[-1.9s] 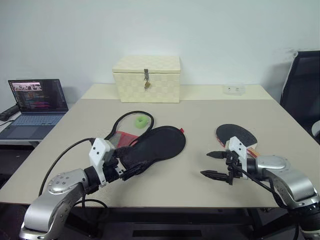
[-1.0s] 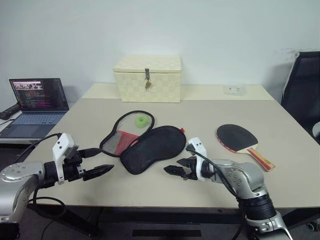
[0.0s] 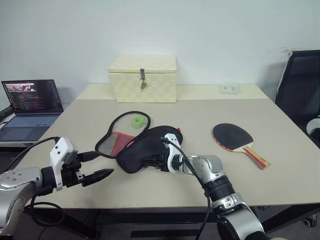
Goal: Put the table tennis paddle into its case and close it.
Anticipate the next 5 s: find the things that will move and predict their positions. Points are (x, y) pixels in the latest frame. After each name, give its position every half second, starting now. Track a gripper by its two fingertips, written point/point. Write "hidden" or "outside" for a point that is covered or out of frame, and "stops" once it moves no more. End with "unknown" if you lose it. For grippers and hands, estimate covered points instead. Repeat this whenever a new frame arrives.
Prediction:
table tennis paddle: (237, 141) (236, 141) (236, 141) (237, 141) (236, 140) (235, 140) (238, 140) (238, 140) (218, 136) (199, 131) (182, 129)
black and red paddle case: (138, 141) (137, 142) (137, 142) (152, 147) (164, 147) (165, 146) stops
green ring zipper pull: (138, 122) (137, 122) (137, 122) (141, 124) (143, 128) (143, 128) (145, 128) stops
left gripper: (102, 153)/(114, 170) (104, 149)/(115, 166) (106, 150)/(118, 166) (124, 146)/(133, 163) (134, 145)/(142, 163) (137, 145)/(143, 163) (141, 145)/(149, 163) (146, 142)/(151, 160) (143, 143)/(148, 162) (140, 144)/(145, 164) (138, 145)/(143, 166)
right gripper: (146, 158)/(141, 160) (149, 159)/(146, 161) (150, 159)/(147, 161) (177, 160)/(175, 162) (200, 150)/(198, 152) (200, 146)/(198, 148) (242, 140)/(231, 145) (255, 149)/(241, 154) (232, 146)/(222, 150) (210, 144)/(203, 147) (190, 143)/(186, 145)

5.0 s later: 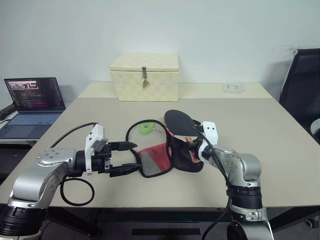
table tennis paddle: (182, 129) (187, 134) (187, 137) (187, 138) (188, 138) (189, 138) (187, 138) (186, 137) (187, 137) (179, 142) (170, 148)
black and red paddle case: (167, 146) (167, 146) (166, 146) (166, 146) (167, 146) (172, 146) (178, 145) (185, 144) (186, 144) (178, 148) (168, 156)
green ring zipper pull: (146, 128) (145, 128) (145, 128) (145, 128) (147, 128) (147, 128) (145, 128) (143, 128) (146, 128) (142, 130) (141, 131)
left gripper: (138, 145)/(143, 166) (137, 146)/(143, 166) (135, 146)/(142, 166) (121, 151)/(126, 160) (130, 150)/(131, 153) (140, 147)/(141, 149) (147, 141)/(148, 143) (154, 136)/(155, 137) (146, 136)/(146, 138) (145, 144)/(145, 146) (144, 159)/(144, 161)
right gripper: (190, 143)/(186, 145) (194, 147)/(190, 149) (193, 144)/(181, 146) (205, 134)/(193, 148) (206, 135)/(197, 152) (210, 137)/(200, 151) (213, 138)/(201, 147) (217, 139)/(203, 144) (210, 144)/(197, 147) (198, 150)/(187, 153) (182, 159)/(176, 162)

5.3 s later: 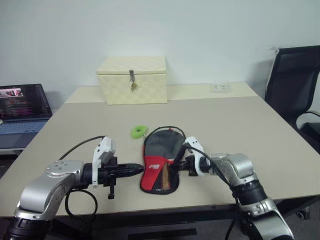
table tennis paddle: (165, 152) (167, 158) (170, 158) (170, 158) (171, 158) (172, 158) stops
black and red paddle case: (162, 160) (165, 166) (169, 168) (169, 169) (170, 169) (171, 169) (171, 169) stops
green ring zipper pull: (139, 131) (143, 134) (145, 135) (146, 134) (147, 134) (148, 134) (150, 134) (150, 133) (150, 132) (155, 126) (168, 123)
left gripper: (143, 167)/(144, 170) (145, 170)/(146, 172) (146, 170)/(147, 173) (146, 169)/(147, 172) (142, 155)/(146, 159) (137, 140)/(145, 146) (134, 127)/(146, 135) (140, 130)/(149, 136) (147, 133)/(152, 136) (153, 128)/(156, 131) (166, 125)/(169, 127)
right gripper: (172, 164)/(170, 167) (175, 171)/(172, 173) (178, 172)/(176, 174) (186, 167)/(178, 172) (175, 165)/(168, 169) (164, 163)/(158, 166) (155, 161)/(150, 164) (156, 162)/(151, 164) (156, 162)/(152, 164) (163, 163)/(159, 165) (169, 170)/(165, 172)

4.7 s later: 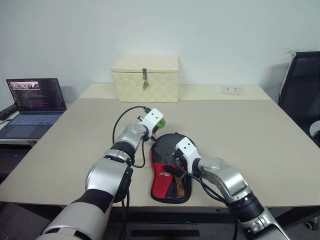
green ring zipper pull: (158, 123) (175, 124) (192, 131) (202, 138) (199, 143) (197, 144) hidden hidden (204, 142) (211, 160) (200, 196)
left gripper: (157, 125)/(159, 127) (173, 125)/(175, 127) (190, 132)/(192, 135) (200, 137)/(202, 140) (197, 136)/(201, 145) (182, 132)/(187, 146) (171, 141)/(178, 153) (174, 142)/(181, 156) (177, 143)/(184, 159) (184, 146)/(191, 162) (189, 147)/(196, 163)
right gripper: (167, 165)/(163, 167) (170, 173)/(166, 175) (170, 174)/(166, 176) (168, 175)/(164, 176) (166, 174)/(162, 175) (174, 172)/(168, 175) (187, 154)/(177, 167) (194, 148)/(187, 156) (202, 141)/(198, 145) (210, 160)/(207, 163) (199, 200)/(196, 204)

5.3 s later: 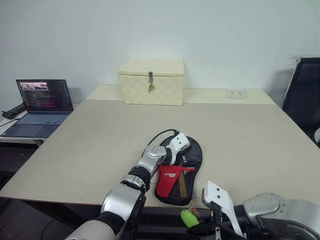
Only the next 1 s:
table tennis paddle: (180, 160) (181, 161) (173, 160)
green ring zipper pull: (190, 220) (181, 221) (175, 215)
left gripper: (191, 147)/(198, 163) (192, 148)/(199, 163) (163, 149)/(173, 163)
right gripper: (190, 227)/(187, 231) (186, 209)/(185, 223) (200, 156)/(196, 164)

